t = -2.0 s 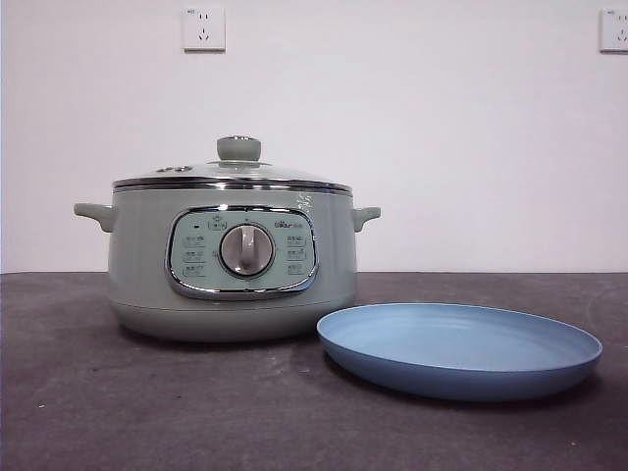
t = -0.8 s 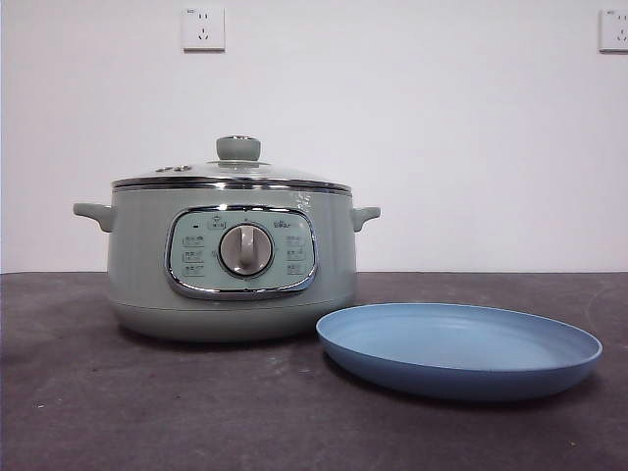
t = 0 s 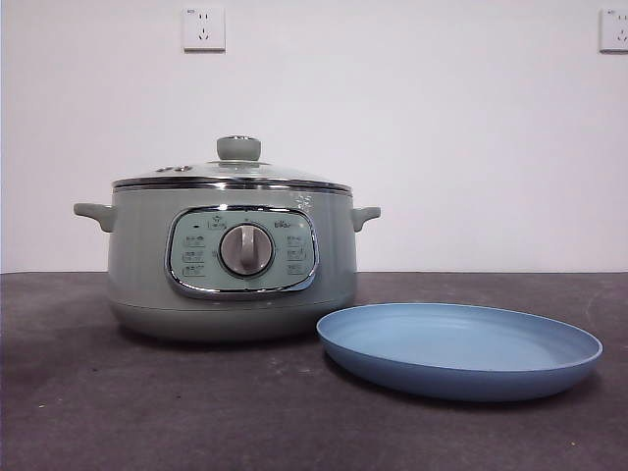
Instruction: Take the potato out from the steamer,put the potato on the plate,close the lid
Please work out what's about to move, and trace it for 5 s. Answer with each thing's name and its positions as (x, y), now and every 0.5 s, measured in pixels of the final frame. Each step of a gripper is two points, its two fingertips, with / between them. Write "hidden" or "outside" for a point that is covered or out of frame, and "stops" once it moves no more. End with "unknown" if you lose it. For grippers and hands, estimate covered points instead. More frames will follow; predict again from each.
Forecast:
glass lid with green knob: (233, 169) (233, 169) (233, 169) (233, 169) (233, 169) (233, 169) (233, 169) (233, 169) (216, 136) (175, 56) (95, 0)
left gripper: outside outside outside outside (132, 40)/(172, 0) (200, 121)/(255, 100) (221, 161)/(270, 152) (227, 161)/(263, 156) (216, 123)/(247, 119) (179, 33)/(211, 29) outside
right gripper: outside outside outside outside outside outside outside outside outside (556, 0)/(584, 26) (396, 1)/(449, 25)

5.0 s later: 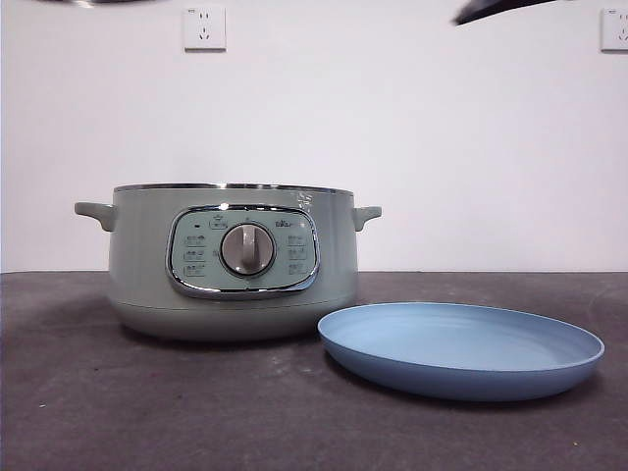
orange-brown potato: hidden hidden hidden hidden hidden hidden (405, 9) (446, 43) (476, 174) (482, 296) (489, 326)
right gripper: (402, 0)/(454, 23) (248, 17)/(326, 78) (211, 155)/(288, 175) (205, 234)/(279, 242) (212, 248)/(266, 255) (234, 211)/(289, 216) (322, 67)/(385, 67) (399, 44)/(472, 34) (425, 176)/(501, 164) (427, 293)/(502, 285) (428, 325)/(511, 320)

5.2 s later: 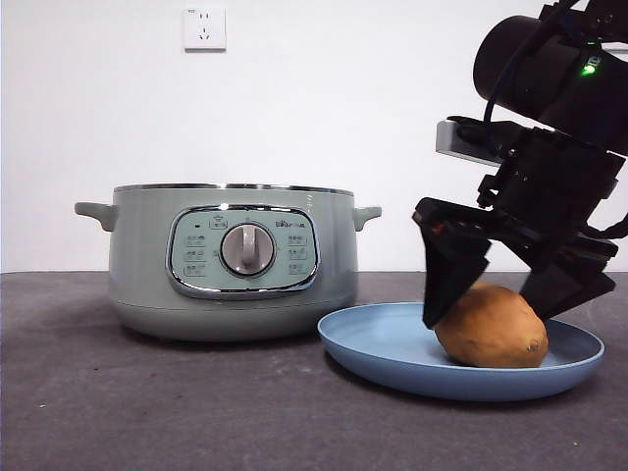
glass lid with green knob: hidden (149, 7) (190, 74) (221, 153) (232, 157) (236, 166) stops
left gripper: outside outside (190, 49)/(223, 41) (223, 136)/(254, 132) (233, 141)/(263, 136) (234, 157)/(266, 152) (231, 156)/(263, 152) (175, 54)/(233, 26) outside outside outside
right gripper: (427, 327)/(514, 323) (409, 204)/(501, 226) (456, 0)/(535, 5) outside outside outside outside outside outside outside outside

